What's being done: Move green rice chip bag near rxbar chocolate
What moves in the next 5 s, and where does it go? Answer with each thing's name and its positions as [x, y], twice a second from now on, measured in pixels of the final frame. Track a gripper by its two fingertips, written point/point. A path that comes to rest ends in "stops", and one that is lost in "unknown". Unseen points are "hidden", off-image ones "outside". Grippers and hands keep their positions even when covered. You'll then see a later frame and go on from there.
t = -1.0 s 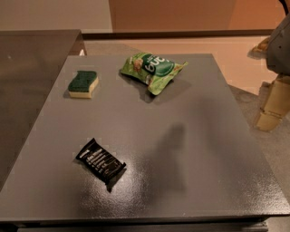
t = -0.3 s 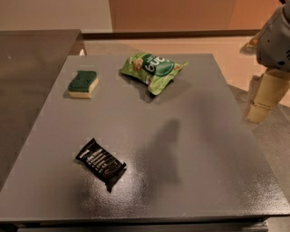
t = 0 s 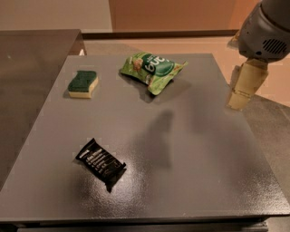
green rice chip bag: [153, 72] [153, 72] [153, 72] [153, 72] [153, 72] [153, 72] [153, 72] [152, 74] [156, 75] [161, 86] [165, 103]
robot gripper: [231, 113]/[229, 45] [200, 96]/[206, 39] [174, 86]/[185, 38] [158, 82]/[171, 41] [150, 82]/[163, 45] [147, 82]/[158, 51] [148, 82]/[156, 62] [152, 78]/[156, 67] [156, 76]/[159, 70] [163, 86]/[166, 80] [169, 104]/[172, 97]

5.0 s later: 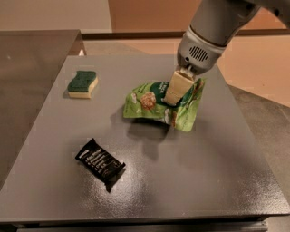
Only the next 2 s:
green rice chip bag: [165, 103] [161, 124] [158, 136] [154, 143] [151, 150]
robot gripper: [169, 104]/[172, 97] [167, 124]/[170, 117] [162, 134]/[166, 124] [155, 139]/[161, 125] [148, 144]/[156, 126]

